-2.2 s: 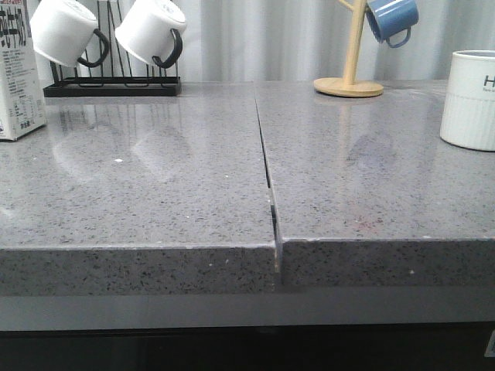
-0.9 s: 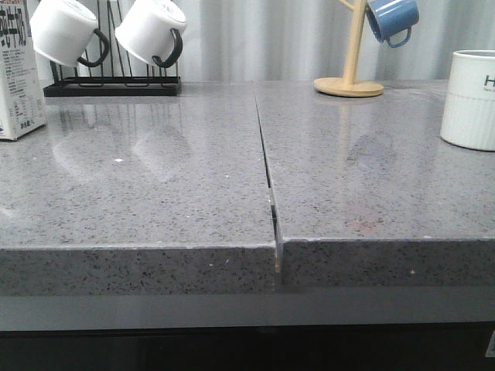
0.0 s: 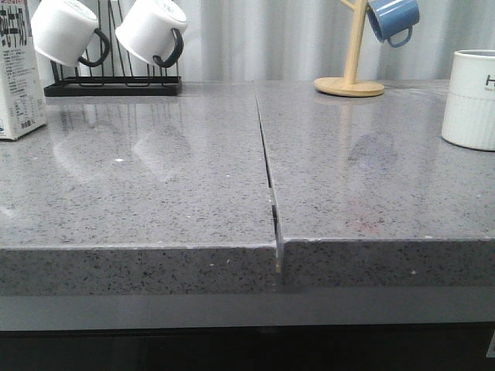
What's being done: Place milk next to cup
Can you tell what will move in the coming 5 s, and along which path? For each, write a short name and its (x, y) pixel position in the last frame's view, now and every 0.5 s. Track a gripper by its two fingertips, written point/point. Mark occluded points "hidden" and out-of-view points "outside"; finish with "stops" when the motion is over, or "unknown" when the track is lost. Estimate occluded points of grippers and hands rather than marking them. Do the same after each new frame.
white HOME mug: (483, 100) (483, 100) (488, 100) (464, 73) (393, 48) (303, 60) (282, 89) (283, 97) (283, 101) stops
robot's right gripper: outside outside outside outside (446, 39)/(450, 39) (329, 59)/(332, 59) (321, 94)/(324, 94) (321, 105)/(324, 105) (314, 99)/(334, 100) (345, 102)/(359, 102) (457, 68)/(457, 69)

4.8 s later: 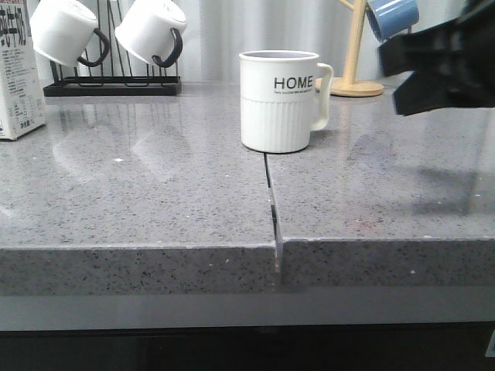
blue and white milk carton: (6, 63) (6, 63) (6, 63) (6, 63) (6, 63) (6, 63) (6, 63) (5, 62) (8, 58) (55, 47) (146, 44)
robot's left gripper: outside outside outside outside outside outside outside outside/(30, 29) outside/(26, 32) (45, 3)/outside outside
robot's right gripper: (404, 98)/(404, 98) outside outside outside outside stops

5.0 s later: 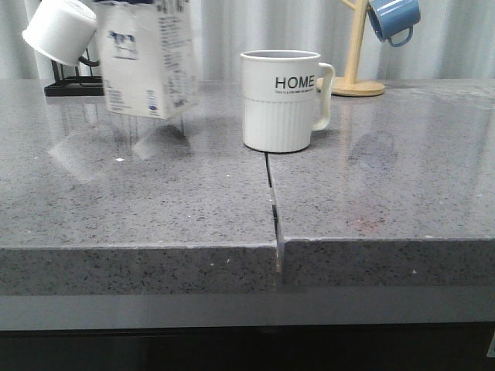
blue and white milk carton: (146, 44) (181, 64) (189, 67) (194, 68) stops
robot's left gripper: outside (200, 26)/(236, 18) (200, 36)/(252, 26) (193, 20)/(249, 10) outside outside outside outside outside stops

